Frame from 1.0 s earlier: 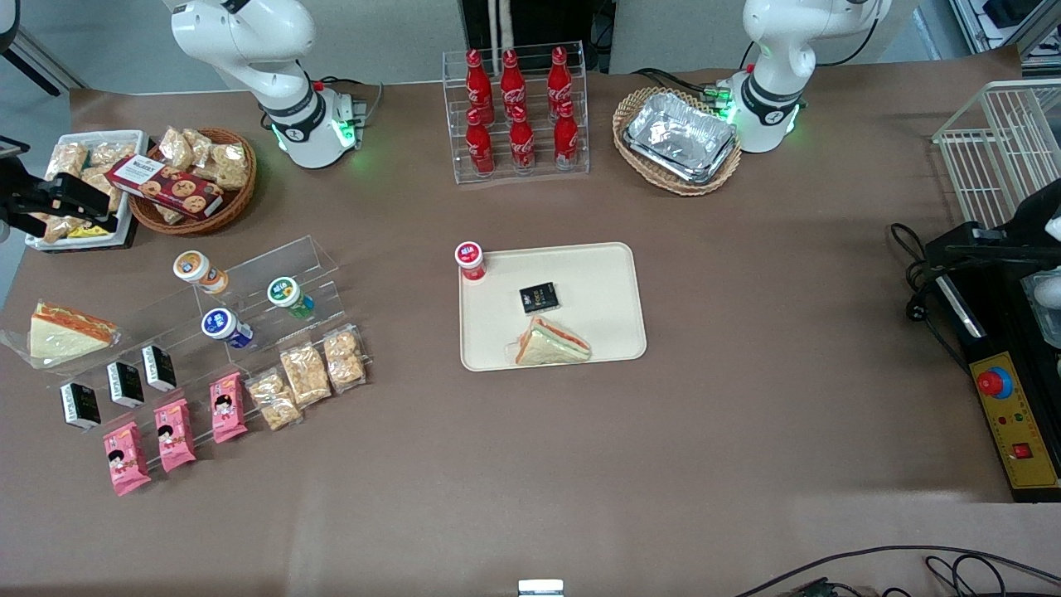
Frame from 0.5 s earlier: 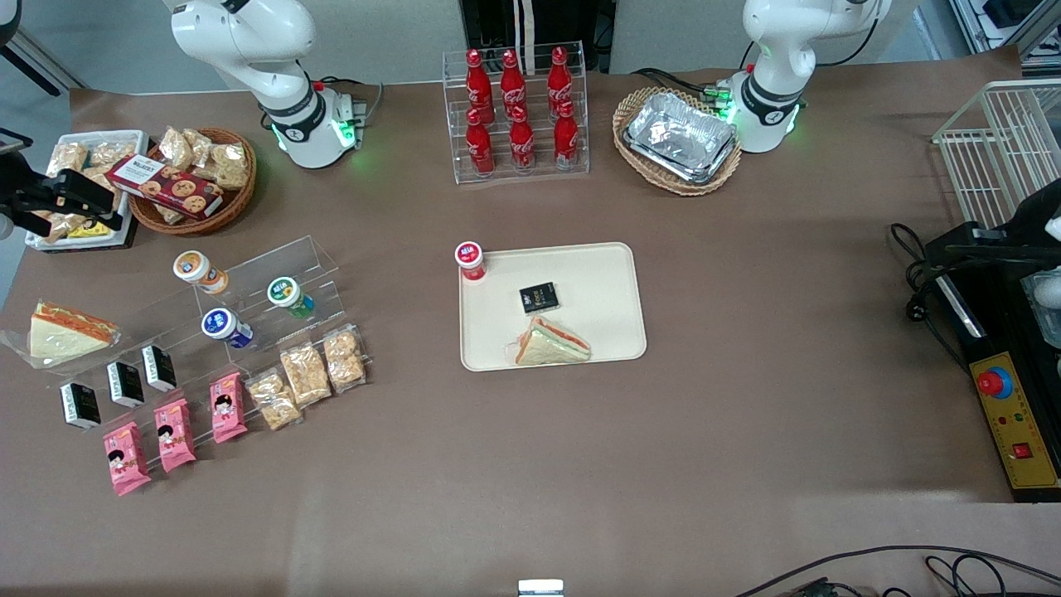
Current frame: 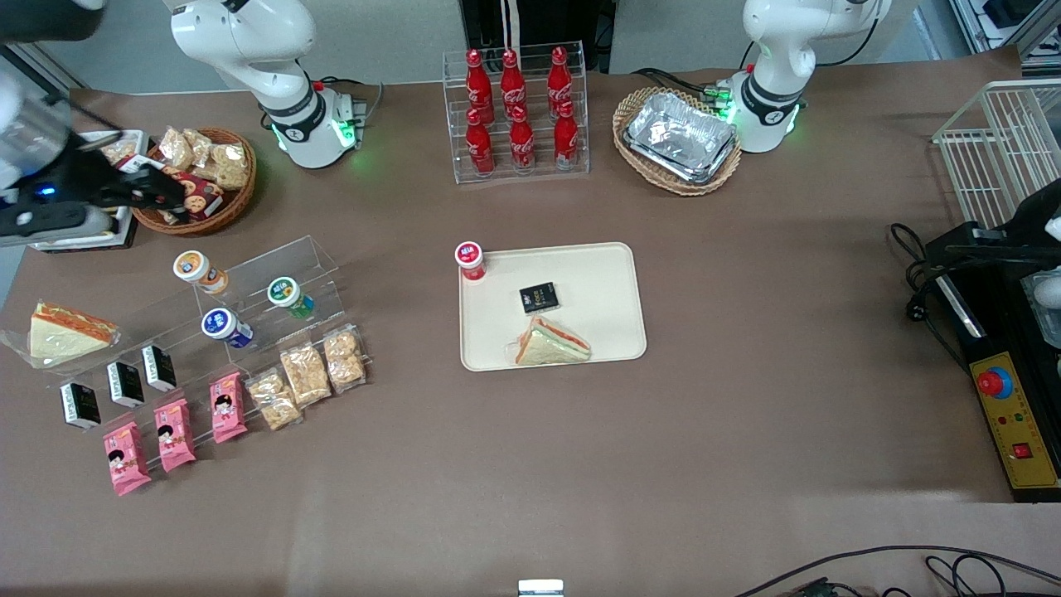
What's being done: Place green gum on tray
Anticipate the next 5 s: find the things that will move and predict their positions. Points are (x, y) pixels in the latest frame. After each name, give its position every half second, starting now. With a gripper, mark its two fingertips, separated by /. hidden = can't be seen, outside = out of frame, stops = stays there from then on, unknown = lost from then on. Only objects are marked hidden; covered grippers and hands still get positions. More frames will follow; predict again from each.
green gum bottle: (290, 297) (290, 297) (290, 297) (290, 297) (290, 297) (290, 297) (291, 297) (288, 295) (260, 273) (244, 244) (373, 216)
gripper: (122, 228)/(186, 218) (165, 202)/(226, 192) (192, 237)/(249, 228) (242, 275)/(291, 268) (256, 286)/(302, 279) (267, 295)/(312, 289) (274, 296)/(310, 292) (278, 297)/(305, 294) (228, 261)/(260, 255) (217, 235)/(254, 228) (377, 203)/(412, 201)

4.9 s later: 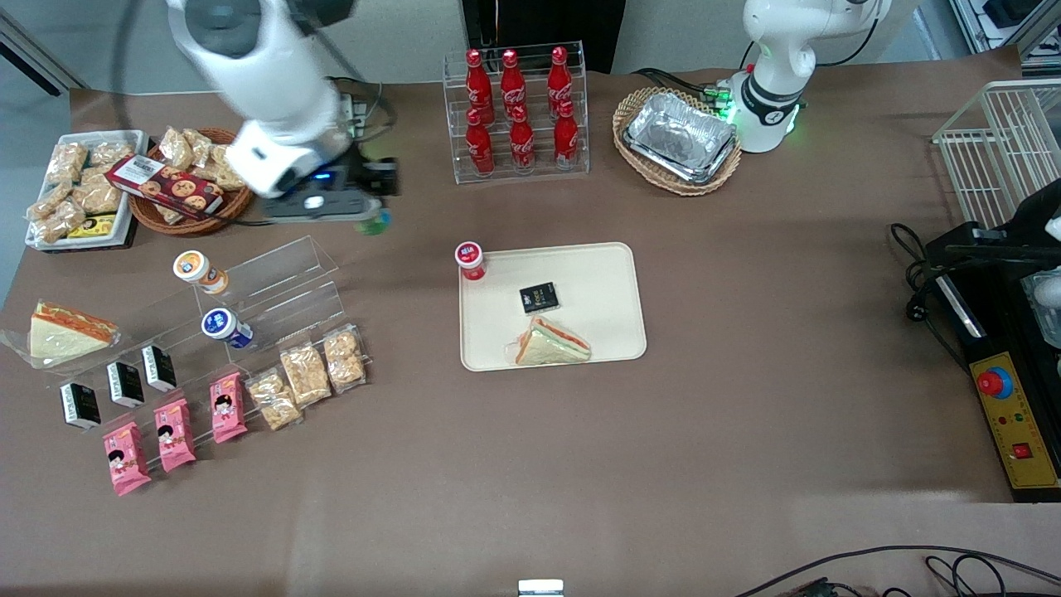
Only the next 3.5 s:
green gum bottle: (373, 216) hidden hidden hidden hidden (501, 279) stops
gripper: (354, 203)/(390, 201) (467, 242)/(498, 240) (482, 283)/(509, 282) (493, 277)/(519, 276) (485, 279)/(520, 278) (465, 273)/(511, 274) (324, 260)/(382, 260) (123, 293)/(186, 292)

